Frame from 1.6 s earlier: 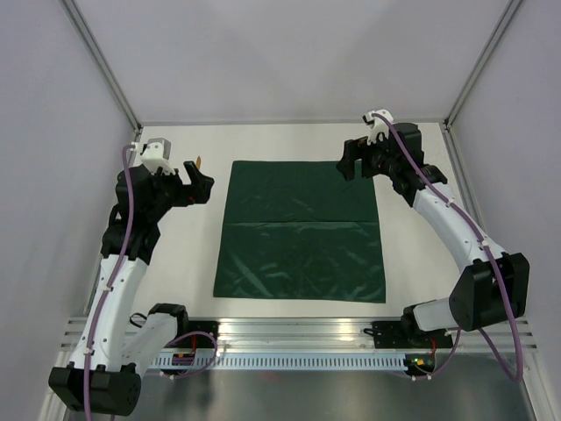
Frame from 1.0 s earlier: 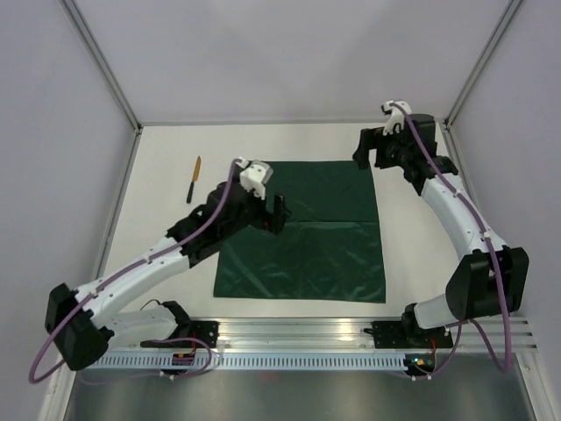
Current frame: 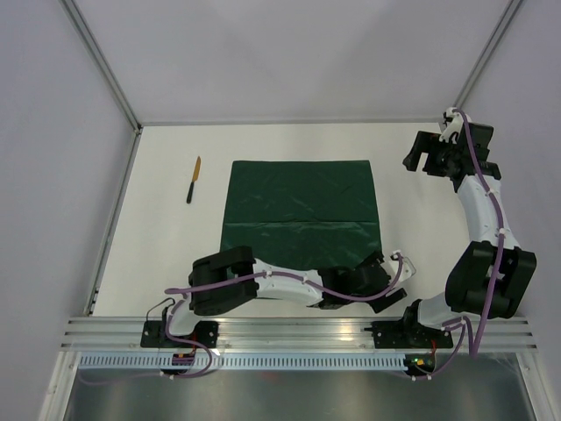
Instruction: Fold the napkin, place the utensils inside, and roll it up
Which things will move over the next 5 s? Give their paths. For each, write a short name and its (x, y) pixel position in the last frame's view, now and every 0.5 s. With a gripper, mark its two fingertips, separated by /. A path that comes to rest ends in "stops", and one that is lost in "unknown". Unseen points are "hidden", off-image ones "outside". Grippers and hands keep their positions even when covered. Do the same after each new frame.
robot's left gripper: (378, 272)/(393, 296) (379, 287)/(389, 308) (382, 292)/(387, 301) (385, 296)/(385, 296) (384, 292)/(384, 292) (389, 286)/(389, 286) (384, 281)/(385, 284) (389, 289)/(394, 299) (387, 291)/(392, 300) (390, 294)/(390, 294) (391, 290)/(391, 290)

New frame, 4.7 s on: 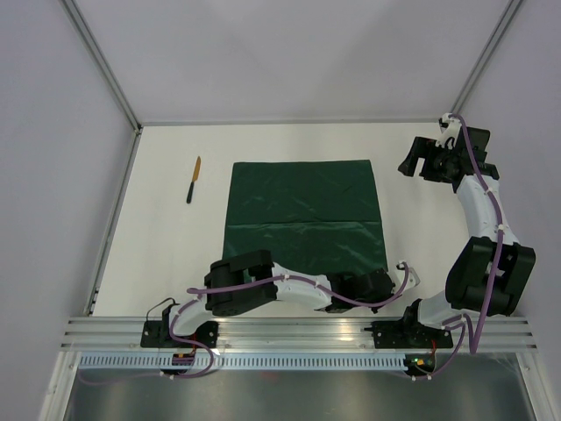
dark green napkin: (304, 231) (303, 230) (302, 228) (294, 223) (286, 216) (279, 211) (275, 209) (274, 208) stops
robot's left gripper: (390, 294)/(390, 294) (389, 282)/(389, 282) (366, 254)/(366, 254) (333, 211)/(333, 211) (291, 184)/(291, 184) (264, 173)/(264, 173) (254, 160)/(254, 160) (250, 161)/(250, 161) (249, 155)/(249, 155) (247, 153)/(247, 153) (246, 150)/(246, 150)

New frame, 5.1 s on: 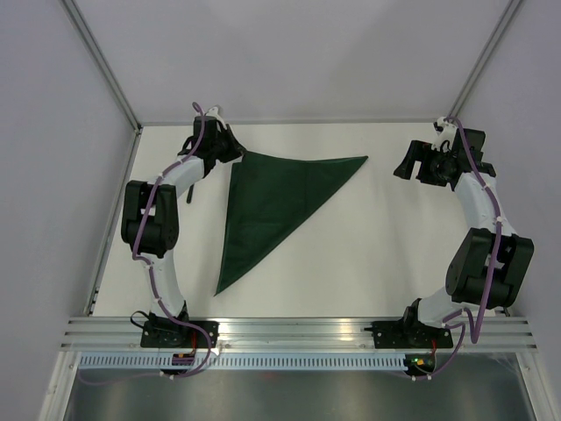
knife with orange blade and dark handle: (194, 180) (194, 180) (194, 180) (194, 180) (194, 180) (194, 180) (193, 180) (189, 180) (191, 185) (200, 186) (219, 185)
robot's left gripper: (245, 150)/(245, 150) (243, 151)/(243, 151) (242, 156)/(245, 155) (214, 166)/(224, 161) (184, 178)/(196, 173) (185, 194)/(195, 191) (188, 192)/(193, 190) (190, 191)/(192, 191) (194, 199)/(195, 199) (199, 199)/(200, 199) (216, 193)/(218, 193)

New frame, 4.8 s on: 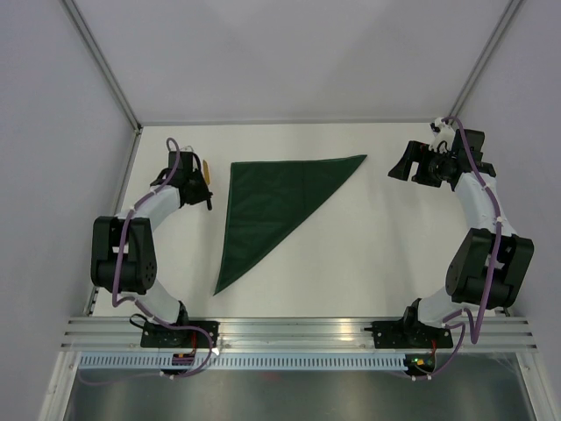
knife with orange blade and dark handle: (208, 185) (246, 185) (288, 200) (299, 208) (303, 212) stops
robot's left gripper: (208, 196)/(209, 196) (242, 199)/(244, 199) (278, 211)/(279, 212) (289, 217)/(290, 218) (292, 221)/(294, 221) (292, 224)/(294, 225) (294, 224)/(295, 225) (293, 223)/(296, 225) (293, 217)/(299, 220) (280, 167)/(288, 171) (197, 109)/(220, 114)
robot's right gripper: (391, 173)/(412, 177) (391, 173)/(412, 178) (389, 173)/(411, 177) (390, 173)/(412, 177) (390, 173)/(412, 177) (390, 173)/(412, 177) (390, 173)/(412, 177) (390, 173)/(412, 177) (388, 173)/(410, 177) (358, 178)/(380, 175) (277, 221)/(293, 200)

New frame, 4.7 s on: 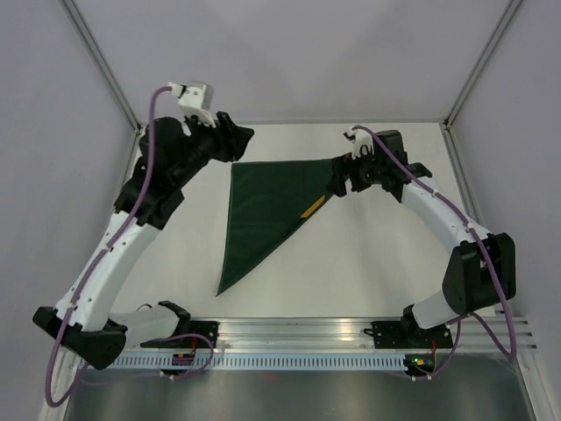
dark green napkin: (273, 206) (273, 206) (273, 206) (273, 206) (273, 206) (273, 206) (275, 204) (279, 200) (284, 194) (287, 192) (288, 190)
robot's left gripper: (238, 127)/(254, 130) (170, 117)/(194, 120) (165, 132)/(190, 135) (166, 136)/(191, 139) (166, 141)/(190, 144) (169, 145)/(193, 147) (171, 147)/(194, 149) (175, 146)/(198, 148) (194, 140)/(216, 143) (206, 137)/(227, 140) (217, 140)/(237, 143)
robot's right gripper: (328, 187)/(349, 178) (242, 265)/(251, 239) (217, 301)/(219, 278) (218, 298)/(220, 279) (218, 294)/(220, 279) (215, 283)/(215, 280) (217, 272)/(217, 272) (238, 226)/(238, 226) (288, 191)/(288, 191) (317, 177)/(317, 177) (324, 179)/(324, 179)

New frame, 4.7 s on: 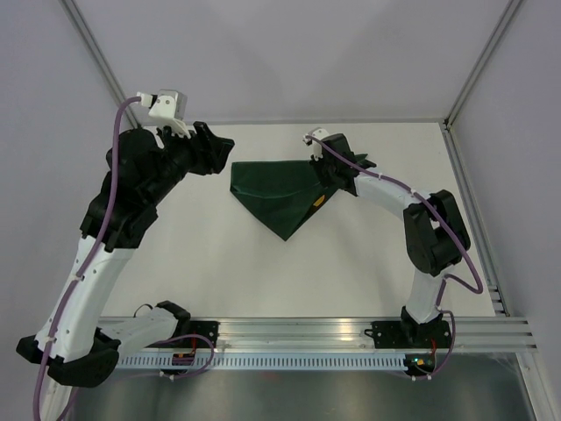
robot's left gripper: (212, 137)/(233, 140) (220, 140)/(240, 143) (223, 141)/(243, 145) (225, 143)/(245, 147) (231, 144)/(251, 148) (233, 147)/(252, 151) (233, 146)/(252, 151) (234, 149)/(253, 153) (235, 152)/(254, 156) stops
robot's right gripper: (324, 175)/(324, 175) (327, 181)/(327, 181) (330, 185)/(333, 183) (333, 173)/(346, 168) (350, 154)/(365, 156) (357, 159)/(370, 164) (357, 156)/(366, 160) (359, 157)/(362, 159) (355, 158)/(357, 159) (336, 150)/(337, 150) (303, 178)/(304, 177)

